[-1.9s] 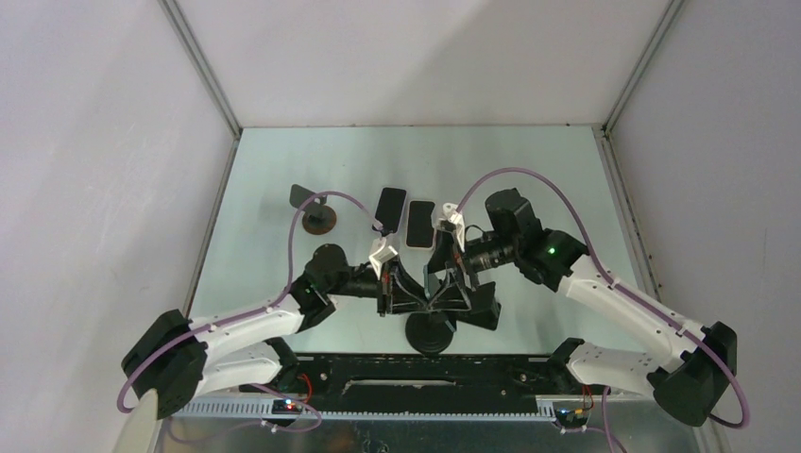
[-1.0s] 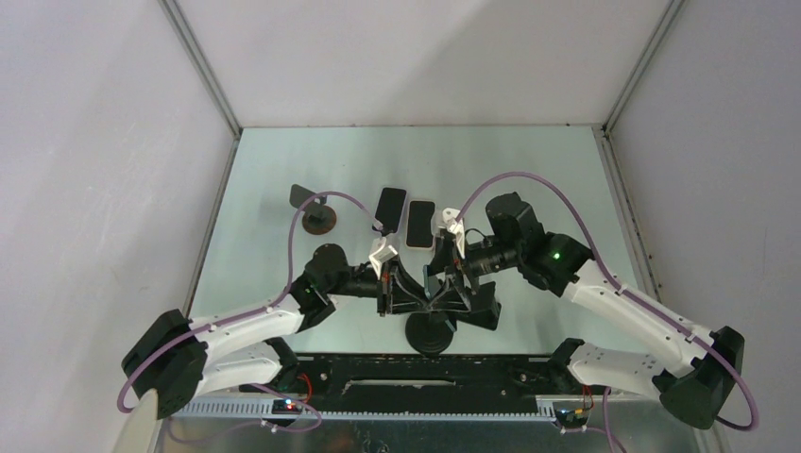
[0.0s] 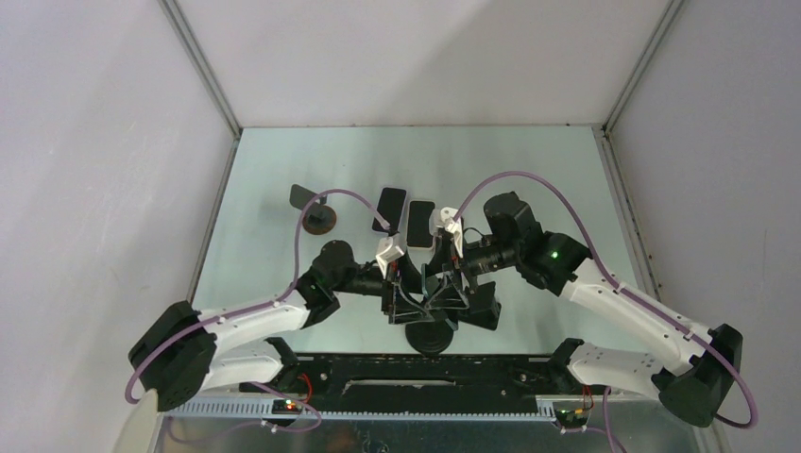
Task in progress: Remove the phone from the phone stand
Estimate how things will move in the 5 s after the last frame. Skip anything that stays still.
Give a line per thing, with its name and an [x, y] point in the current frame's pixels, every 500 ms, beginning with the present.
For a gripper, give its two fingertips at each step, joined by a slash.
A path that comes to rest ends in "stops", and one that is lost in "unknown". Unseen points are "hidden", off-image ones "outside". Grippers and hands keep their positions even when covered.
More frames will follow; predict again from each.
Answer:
robot's left gripper: [437, 293]/[436, 316] [439, 296]/[437, 315] [439, 302]/[438, 308] [438, 301]/[438, 307] [437, 298]/[437, 304] [439, 293]/[439, 299] [440, 293]/[440, 300] [442, 300]/[442, 307] stops
robot's right gripper: [425, 301]/[425, 274] [424, 301]/[425, 274] [425, 300]/[426, 272] [424, 297]/[427, 270] [421, 290]/[424, 264] [423, 282]/[422, 258] [428, 287]/[422, 264] [437, 294]/[429, 270] [440, 298]/[431, 274] [442, 311]/[432, 285] [446, 321]/[433, 292]

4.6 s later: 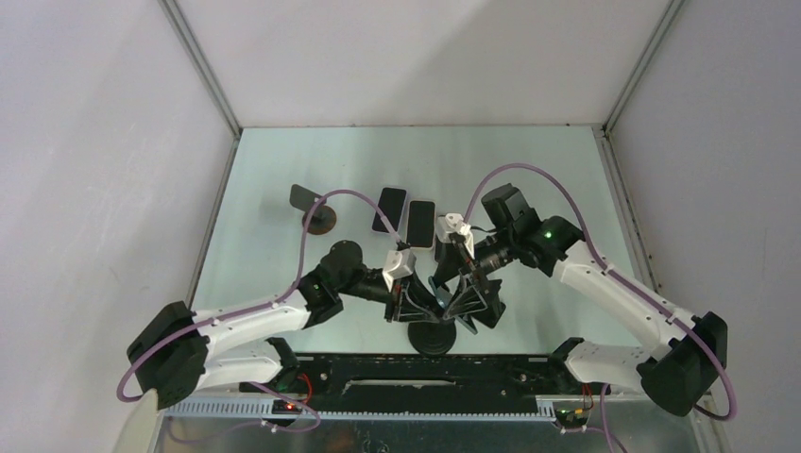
dark phone with teal edges: [453, 304] [454, 304] [460, 283] [471, 240] [475, 238] [478, 236] stops
black round-base clamp phone stand: [434, 320] [428, 312] [417, 301] [403, 293] [404, 293] [404, 293] [404, 293] [404, 292] [402, 288] [417, 249] [443, 189]
robot's left gripper: [441, 311]/[440, 318] [439, 300]/[439, 308] [422, 280]/[424, 288] [410, 277]/[413, 283] [409, 277]/[412, 284] [412, 276]/[415, 282] [413, 276]/[416, 283] [413, 276]/[416, 283] [411, 275]/[414, 281] [415, 242]/[418, 248] [457, 148]/[461, 153]
robot's right gripper: [441, 313]/[431, 287] [448, 323]/[434, 293] [438, 284]/[440, 255] [466, 209]/[492, 210] [485, 216]/[509, 223] [476, 213]/[500, 218] [472, 217]/[496, 221] [470, 218]/[498, 221] [472, 210]/[503, 214] [489, 201]/[523, 208] [500, 234]/[533, 241]

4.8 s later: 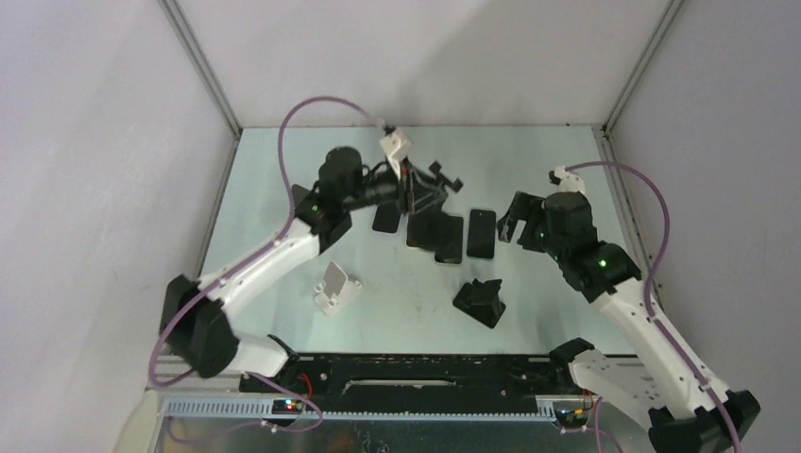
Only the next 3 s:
black round-base clamp phone stand: [433, 210] [453, 165] [451, 163] [446, 164] stops
robot's left gripper: [442, 186]/[446, 192] [465, 137]/[469, 141] [458, 136]/[463, 138] [448, 140]/[461, 148] [423, 152]/[447, 162] [380, 171]/[414, 173] [316, 221]/[354, 220]
robot's right gripper: [500, 223]/[533, 230] [502, 244]/[535, 252] [509, 249]/[541, 257] [509, 253]/[542, 260] [517, 251]/[552, 258] [509, 249]/[547, 257] [513, 243]/[551, 250]

